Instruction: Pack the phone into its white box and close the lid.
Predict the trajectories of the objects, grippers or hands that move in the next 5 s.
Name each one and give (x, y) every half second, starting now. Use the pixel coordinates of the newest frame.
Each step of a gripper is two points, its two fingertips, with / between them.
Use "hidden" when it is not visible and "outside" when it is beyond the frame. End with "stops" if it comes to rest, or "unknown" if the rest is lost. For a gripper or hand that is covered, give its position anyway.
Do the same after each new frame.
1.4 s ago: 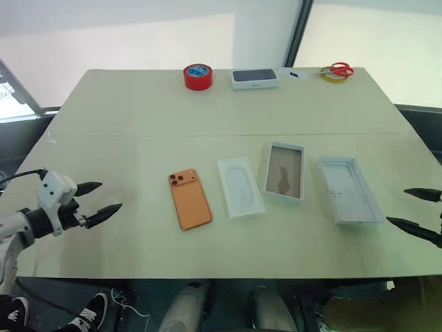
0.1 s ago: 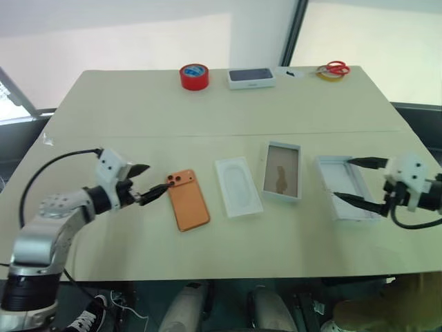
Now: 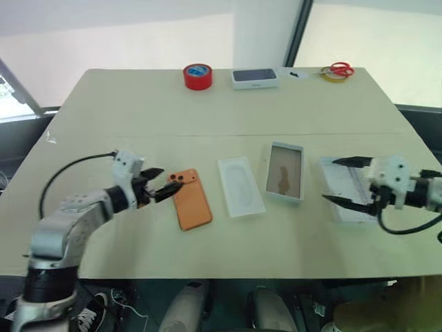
white insert tray: (241, 187) (241, 187) (241, 187) (246, 186) (242, 179) (231, 166) (243, 162) (255, 169) (259, 181) (260, 178) (256, 181)
white box base with brown interior: (285, 172) (285, 172) (285, 172) (285, 172) (285, 172) (283, 174) (266, 181) (259, 183) stops
left gripper: (184, 183)/(164, 170) (209, 181)/(195, 175) (234, 180)/(227, 179) (233, 186)/(231, 187) (226, 180)/(224, 182) (215, 168)/(213, 169) (226, 164)/(224, 166) (238, 169)/(236, 171) (243, 178)/(241, 180) (244, 174)/(242, 176) (244, 168)/(240, 171)
right gripper: (322, 196)/(331, 162) (301, 198)/(309, 164) (279, 200)/(286, 166) (270, 201)/(277, 166) (275, 204)/(279, 179) (273, 202)/(275, 194) (260, 214)/(260, 194) (282, 210)/(286, 182) (292, 205)/(299, 176) (291, 202)/(299, 173) (284, 195)/(291, 166)

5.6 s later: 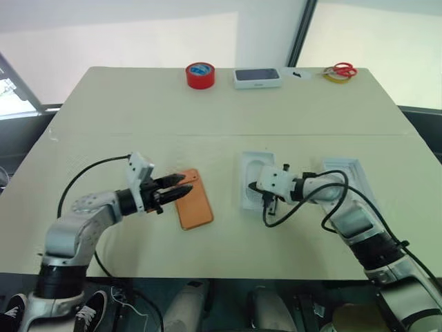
orange phone: (191, 199) (191, 199) (191, 199) (193, 198) (196, 191) (192, 190) (193, 185) (192, 177) (193, 173) (195, 174) (197, 173)
left gripper: (193, 187)/(186, 176) (164, 192)/(159, 195) (176, 201)/(171, 204) (185, 198)/(180, 202) (195, 192)/(191, 196) (197, 191)/(194, 195) (195, 189)/(192, 193) (193, 181)/(190, 186) (195, 178)/(191, 182) stops
right gripper: (248, 187)/(249, 185) (232, 165)/(233, 163) (203, 188)/(204, 186) (209, 192)/(209, 190) (210, 190)/(210, 188) (207, 191)/(207, 189) (212, 194)/(213, 190) (232, 205)/(233, 193) (245, 212)/(246, 197) (246, 210)/(247, 199) (244, 209)/(245, 204)

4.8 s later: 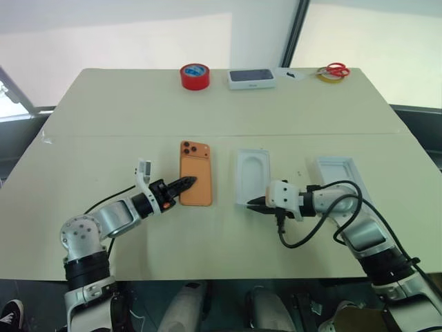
orange phone: (195, 174) (198, 173) (212, 175) (227, 180) (237, 189) (237, 189) (257, 191) (276, 193) (274, 191) stops
white insert tray: (253, 177) (247, 180) (241, 185) (237, 190) (237, 190) (237, 190) (257, 192) (277, 194) (275, 192) stops
white box base with brown interior: (253, 180) (247, 182) (241, 187) (237, 192) (237, 192) (237, 192) (257, 193) (278, 195) (275, 194) stops
left gripper: (197, 178)/(193, 182) (200, 177)/(196, 181) (214, 179)/(210, 183) (228, 181)/(224, 184) (229, 182)/(224, 186) (203, 186)/(202, 185) (229, 190)/(228, 188) (256, 194)/(254, 192) (241, 188)/(228, 171) (225, 191)/(213, 167) (212, 198)/(203, 169)
right gripper: (247, 207)/(247, 203) (240, 211)/(242, 207) (252, 208)/(256, 189) (263, 205)/(269, 175) (266, 203)/(273, 174) (267, 192)/(267, 190) (281, 192)/(282, 190) (296, 192)/(296, 191) (306, 185)/(319, 163) (309, 188)/(321, 171) (309, 193)/(317, 190)

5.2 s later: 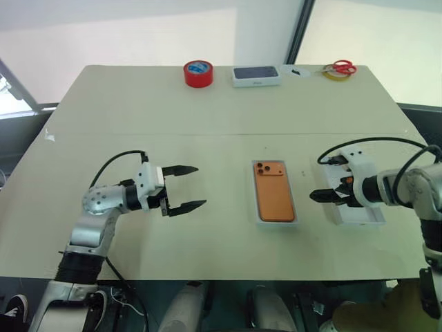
white box lid with orange phone picture: (350, 190) (343, 187) (271, 125) (238, 190) (236, 188) (249, 188) (262, 192) (270, 193) (277, 195) stops
left gripper: (207, 201)/(199, 169) (207, 203)/(198, 172) (206, 176)/(204, 175) (211, 176)/(209, 174) (220, 183)/(218, 182) (242, 183)/(240, 182) (245, 187)/(243, 186) (248, 195)/(247, 193) (255, 195)/(253, 194) (257, 197)/(255, 195) (258, 199)/(256, 197)
right gripper: (309, 196)/(316, 197) (316, 190)/(319, 193) (256, 134)/(258, 137) (231, 194)/(233, 196) (228, 186)/(231, 188) (239, 176)/(242, 178) (282, 160)/(286, 164) (291, 174)/(294, 175) (295, 183)/(296, 182) (296, 185)/(297, 184) (297, 187)/(298, 185)

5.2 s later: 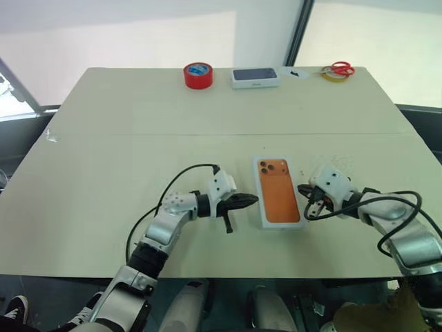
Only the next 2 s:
left gripper: (259, 199)/(257, 198) (257, 194)/(255, 193) (256, 189)/(254, 188) (261, 179)/(259, 178) (233, 181)/(223, 168)
right gripper: (297, 187)/(298, 186) (294, 183)/(295, 181) (292, 180)/(293, 179) (282, 172)/(283, 170) (282, 198)/(290, 180)

